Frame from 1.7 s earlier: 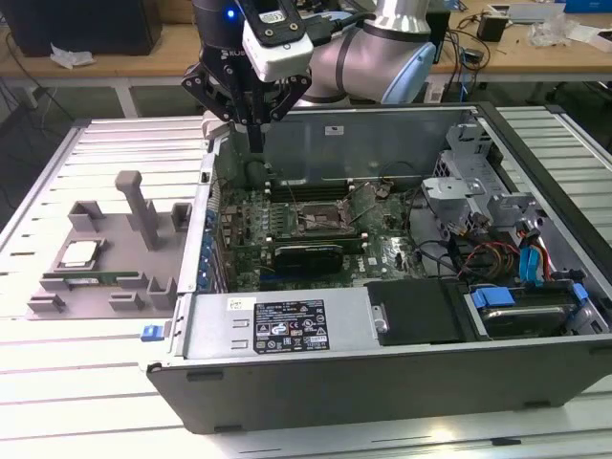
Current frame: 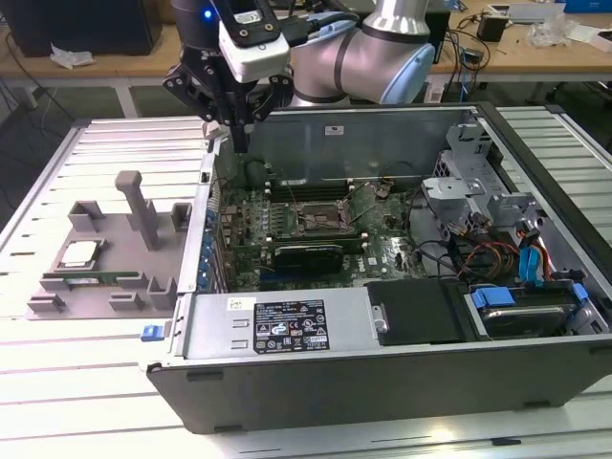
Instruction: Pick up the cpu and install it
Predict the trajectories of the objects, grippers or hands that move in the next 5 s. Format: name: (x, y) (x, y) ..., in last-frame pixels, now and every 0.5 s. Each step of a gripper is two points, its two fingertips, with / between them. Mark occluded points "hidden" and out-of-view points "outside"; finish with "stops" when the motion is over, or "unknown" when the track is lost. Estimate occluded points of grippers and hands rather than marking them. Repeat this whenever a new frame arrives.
gripper: (244, 149)/(244, 149) (237, 149)/(236, 149) (230, 150)/(229, 150) (220, 150)/(220, 150) (210, 150)/(210, 150) (201, 150)/(201, 150) (187, 150)/(186, 150) (176, 151)/(176, 151) (166, 153)/(166, 153) (156, 156)/(155, 156) (147, 158)/(146, 158)

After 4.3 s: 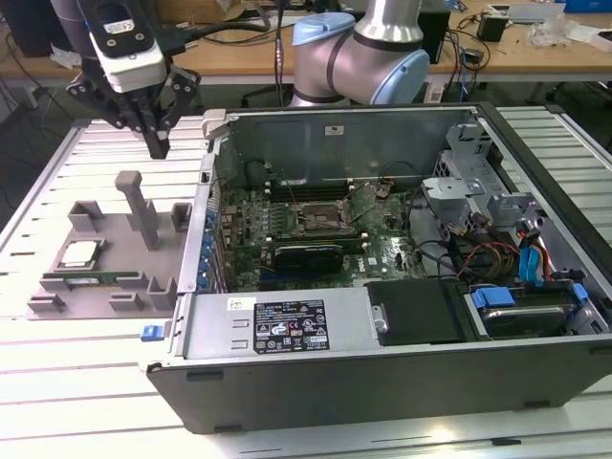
gripper: (161, 154)/(160, 154) (150, 157)/(149, 157) (142, 159)/(142, 159) (131, 160)/(130, 160) (124, 161)/(124, 161) (116, 162)/(115, 162) (107, 163)/(106, 163) (97, 165)/(97, 165) (87, 166)/(86, 166) (78, 168)/(77, 168) (72, 170)/(71, 170)

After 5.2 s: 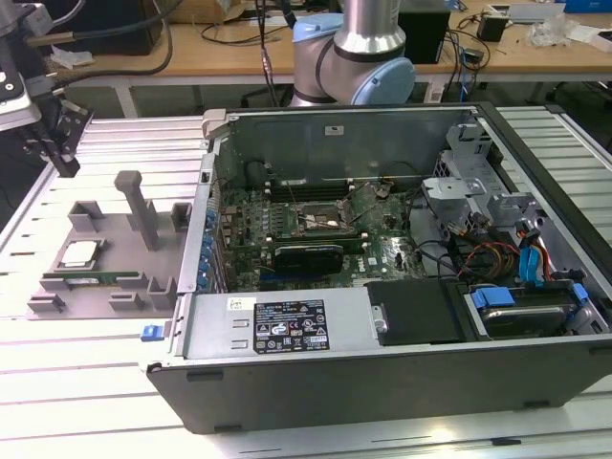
gripper: (71, 172)/(70, 172) (69, 177)/(69, 177) (68, 181)/(68, 181) (68, 182)/(68, 182) (68, 182)/(68, 182) (68, 182)/(68, 182) (67, 183)/(67, 183) (65, 185)/(65, 185) (63, 187)/(62, 187) (64, 191)/(63, 191) (65, 199)/(65, 199)

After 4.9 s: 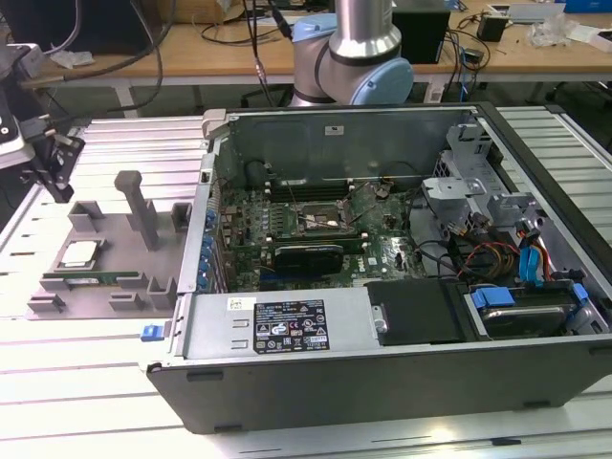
gripper: (65, 197)/(64, 197) (66, 206)/(65, 206) (65, 211)/(65, 211) (65, 215)/(64, 215) (64, 223)/(64, 223) (65, 231)/(65, 231) (67, 239)/(67, 239) (71, 244)/(70, 244) (72, 247)/(72, 247) (74, 247)/(70, 247) (86, 246)/(57, 246)

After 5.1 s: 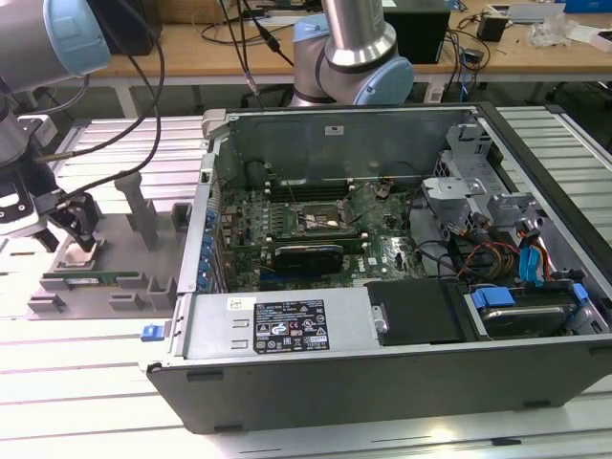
gripper: (86, 246)/(57, 246) (88, 247)/(55, 247) (91, 249)/(58, 249) (94, 250)/(61, 250) stops

